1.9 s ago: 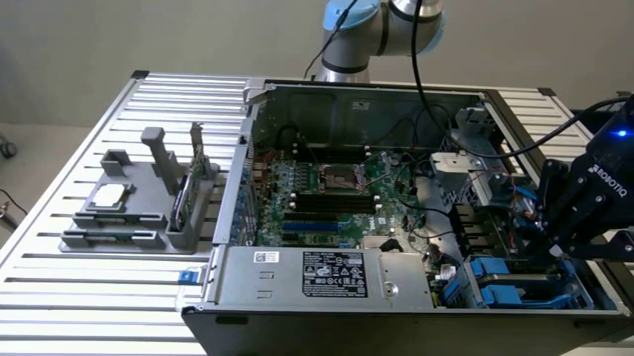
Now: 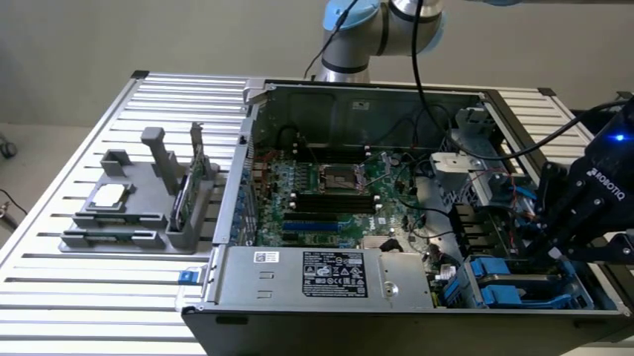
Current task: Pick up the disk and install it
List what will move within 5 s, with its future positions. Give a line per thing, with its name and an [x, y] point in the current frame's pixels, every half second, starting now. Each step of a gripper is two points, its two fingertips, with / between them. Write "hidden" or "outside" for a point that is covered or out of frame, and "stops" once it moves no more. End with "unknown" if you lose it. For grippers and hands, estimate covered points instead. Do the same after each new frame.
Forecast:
gripper: [530, 266]/[528, 261] [530, 267]/[527, 262] [530, 267]/[527, 262] [533, 269]/[526, 258] [544, 264]/[534, 248] [555, 254]/[544, 238] [551, 251]/[540, 235] [532, 250]/[522, 234] [519, 248]/[510, 232] stops

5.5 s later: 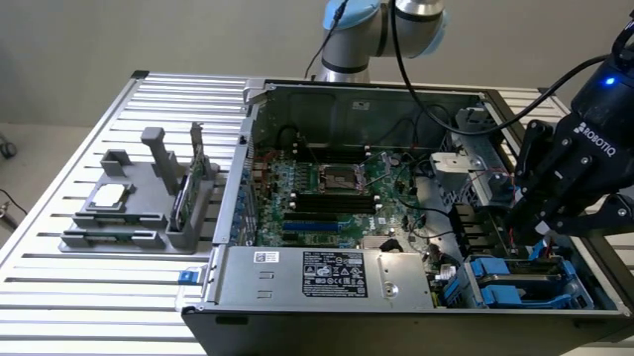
gripper: [518, 247]/[508, 231] [525, 247]/[516, 231] [530, 246]/[520, 231] [527, 242]/[518, 227] [529, 243]/[519, 228] [531, 244]/[521, 229] [528, 246]/[519, 231] [524, 242]/[520, 235] stops

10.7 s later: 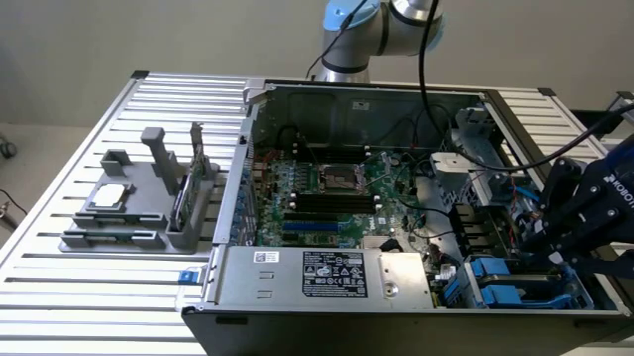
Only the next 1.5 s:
gripper: [528, 267]/[523, 255] [523, 263]/[517, 251] [508, 261]/[503, 248] [498, 256]/[494, 244]

